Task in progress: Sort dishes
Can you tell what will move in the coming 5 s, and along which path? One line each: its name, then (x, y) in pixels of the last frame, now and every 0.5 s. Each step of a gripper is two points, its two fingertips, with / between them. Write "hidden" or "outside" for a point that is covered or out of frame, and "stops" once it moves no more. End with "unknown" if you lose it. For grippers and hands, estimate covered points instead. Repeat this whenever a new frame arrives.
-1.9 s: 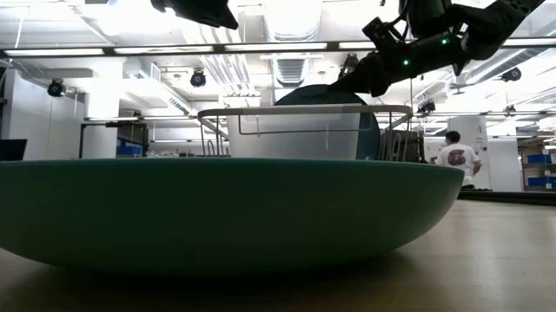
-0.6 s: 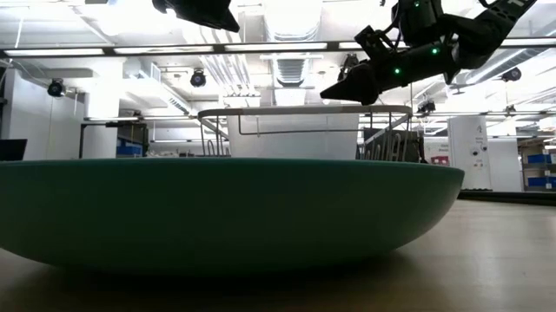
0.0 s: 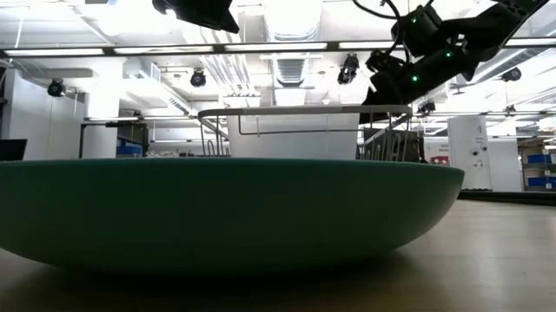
blue flower plate: hidden hidden hidden hidden (290, 148) (288, 142) (288, 139) (290, 136) (292, 132) stops
robot's left gripper: (223, 29)/(237, 31) (223, 31)/(236, 36) (222, 34)/(234, 41) (221, 36)/(232, 43) (236, 59)/(244, 59) (248, 106)/(256, 106) (255, 123)/(261, 126) (259, 124)/(260, 124) (263, 120)/(264, 121) (267, 117)/(268, 117) (268, 116)/(268, 116)
robot's right gripper: (346, 122)/(348, 123) (345, 126)/(348, 127) (341, 133)/(343, 135) (338, 136)/(338, 137) (337, 128)/(337, 128) (334, 124)/(334, 124) (332, 121)/(332, 121) (332, 121)/(332, 121) (325, 108)/(326, 109) (320, 109)/(321, 111) (319, 117)/(319, 117)

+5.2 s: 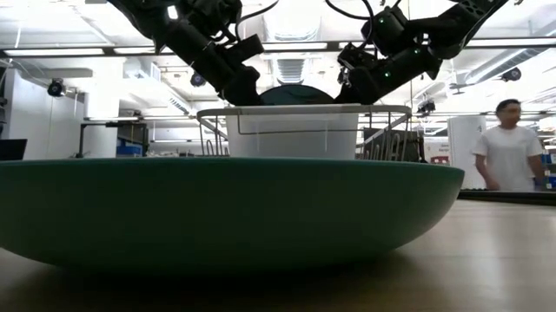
blue flower plate: (295, 131) (299, 106) (304, 81) (322, 67) (348, 60) (365, 68) (363, 93) (361, 111) (361, 121) (362, 129) (363, 133)
robot's left gripper: (268, 115)/(269, 116) (254, 111)/(257, 115) (222, 82)/(223, 86) (196, 66)/(200, 75) (189, 68)/(193, 78) (185, 78)/(189, 88) (182, 83)/(186, 92) (188, 95)/(191, 104) (194, 109)/(196, 118) (194, 111)/(196, 120) (194, 114)/(196, 122)
robot's right gripper: (318, 115)/(318, 116) (320, 104)/(320, 104) (320, 65)/(320, 65) (355, 24)/(355, 24) (384, 32)/(384, 32) (389, 44)/(390, 44) (381, 69)/(381, 69) (374, 88)/(374, 88) (372, 96)/(373, 96) (372, 98)/(373, 98) (374, 102)/(375, 101)

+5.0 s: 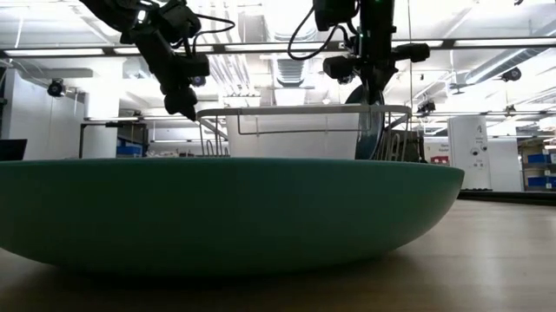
blue flower plate: (363, 133) (364, 137) (361, 146) (365, 146) (368, 146) stops
robot's left gripper: (194, 114)/(196, 122) (194, 114)/(196, 123) (193, 115)/(195, 123) (192, 116)/(194, 124) (192, 116)/(194, 124) (183, 120)/(185, 127) (184, 111)/(185, 114) (174, 95)/(168, 84) (162, 135)/(160, 125) (140, 179)/(143, 175) (149, 160)/(149, 149)
robot's right gripper: (374, 102)/(375, 101) (374, 104)/(375, 104) (371, 104)/(378, 103) (375, 104)/(387, 102) (387, 106)/(403, 102) (396, 89)/(412, 86) (401, 56)/(414, 58) (390, 1)/(396, 9) outside outside outside

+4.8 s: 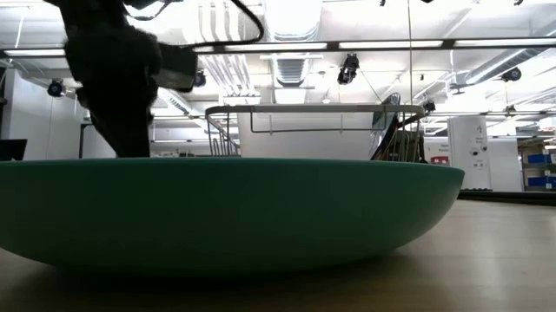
large green plate: (211, 215) (211, 215) (220, 213) (220, 207) (187, 183) (199, 153) (242, 120) (281, 89) (308, 65) (335, 41) (342, 27)
robot's left gripper: (140, 171)/(139, 165) (146, 169)/(150, 159) (134, 210)/(133, 209) (144, 194)/(143, 193) (176, 123)/(176, 123) (197, 34)/(197, 34) (208, 23)/(208, 23) (226, 5)/(227, 5) outside outside outside
robot's right gripper: outside outside/(425, 2) outside/(424, 2) outside/(426, 10) outside/(415, 13) outside outside/(362, 12) outside/(357, 19) outside outside/(354, 0) outside/(385, 1)

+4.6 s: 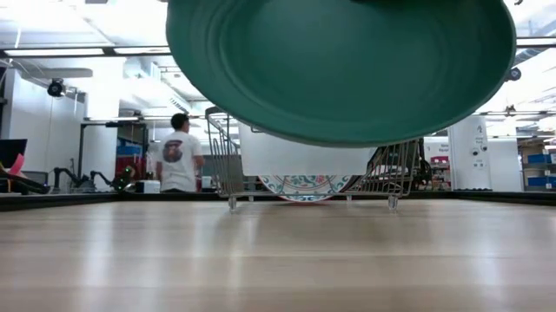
large green plate: (341, 36) (343, 24) (345, 12) (347, 0) (329, 31) (311, 64) (305, 99) (304, 119) (302, 126) (302, 131) (303, 137)
robot's left gripper: outside outside (181, 3)/(185, 12) (174, 7)/(179, 19) (175, 7)/(180, 19) (176, 4)/(182, 17) stops
robot's right gripper: outside outside outside outside outside (325, 34)/(326, 34) (316, 67)/(317, 67) (311, 85)/(312, 84) (311, 91)/(312, 90) (314, 95)/(319, 91) (315, 77)/(321, 75)

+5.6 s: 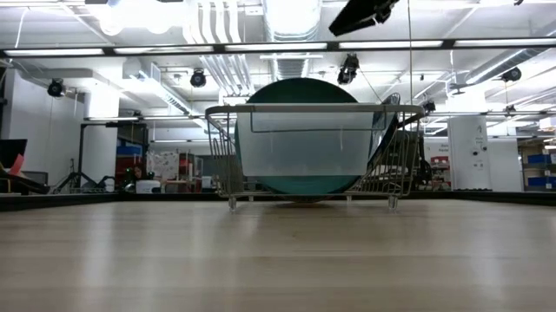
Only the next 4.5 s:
robot's left gripper: outside outside outside outside (208, 34)/(212, 28) (206, 40)/(210, 36) (205, 42)/(210, 39) (205, 42)/(210, 40) (205, 43)/(210, 41) (236, 16)/(230, 6)
robot's right gripper: (332, 31)/(336, 34) outside outside outside/(391, 1) (384, 40)/(393, 45) (385, 59)/(398, 67) (384, 96)/(401, 99) (374, 104)/(387, 107) (383, 105)/(396, 107) (379, 52)/(392, 59)

